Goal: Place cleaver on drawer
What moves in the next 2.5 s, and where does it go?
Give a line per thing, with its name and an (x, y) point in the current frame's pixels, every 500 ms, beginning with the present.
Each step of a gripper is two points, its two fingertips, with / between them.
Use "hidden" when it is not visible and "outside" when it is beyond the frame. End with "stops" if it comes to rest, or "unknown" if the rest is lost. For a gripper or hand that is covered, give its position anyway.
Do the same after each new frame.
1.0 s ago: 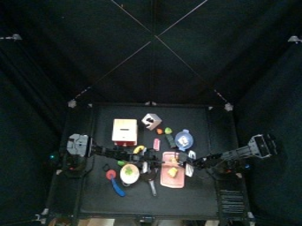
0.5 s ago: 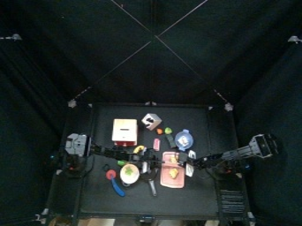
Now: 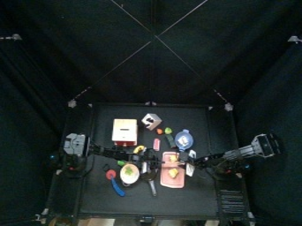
wooden toy cleaver: (168, 162) (168, 162) (164, 161) (152, 154) (140, 145) (129, 132)
left gripper: (165, 163)/(165, 161) (164, 163)/(164, 161) (160, 162)/(160, 160) (146, 155)/(145, 153) (134, 147)/(133, 145) (124, 136)/(123, 134)

